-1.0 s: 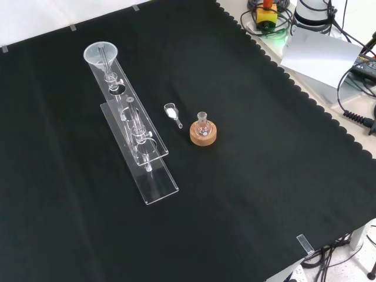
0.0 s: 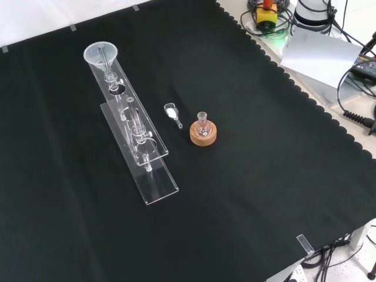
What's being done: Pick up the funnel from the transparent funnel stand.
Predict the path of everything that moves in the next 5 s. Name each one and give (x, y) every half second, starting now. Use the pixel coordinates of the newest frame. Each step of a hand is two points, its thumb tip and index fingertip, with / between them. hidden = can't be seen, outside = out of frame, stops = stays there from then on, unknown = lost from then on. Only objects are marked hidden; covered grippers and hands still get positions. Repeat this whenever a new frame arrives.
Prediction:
white five-fingered robot hand: outside outside outside (130, 11)/(81, 0) (128, 27)/(77, 18) (126, 45)/(76, 40) (126, 52)/(76, 49) (126, 55)/(74, 54) (125, 58)/(72, 58) (128, 61)/(75, 62) (128, 60)/(76, 62)

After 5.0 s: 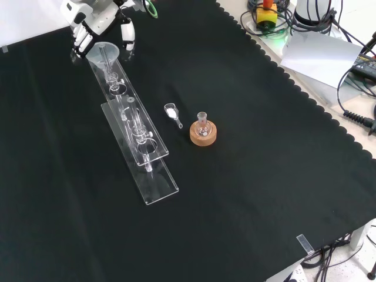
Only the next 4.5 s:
translucent plastic funnel: (103, 60) (104, 59) (105, 59) (105, 59) (106, 57) (106, 55) (107, 46) (113, 25) (127, 18) (144, 14)
white five-fingered robot hand: (128, 60)/(76, 62) (129, 62)/(77, 66) (128, 59)/(78, 64) (129, 59)/(80, 64) (129, 57)/(81, 62) (128, 55)/(82, 58) (130, 47)/(83, 50) (135, 29)/(88, 29) (150, 22)/(103, 20) (167, 18)/(120, 16)

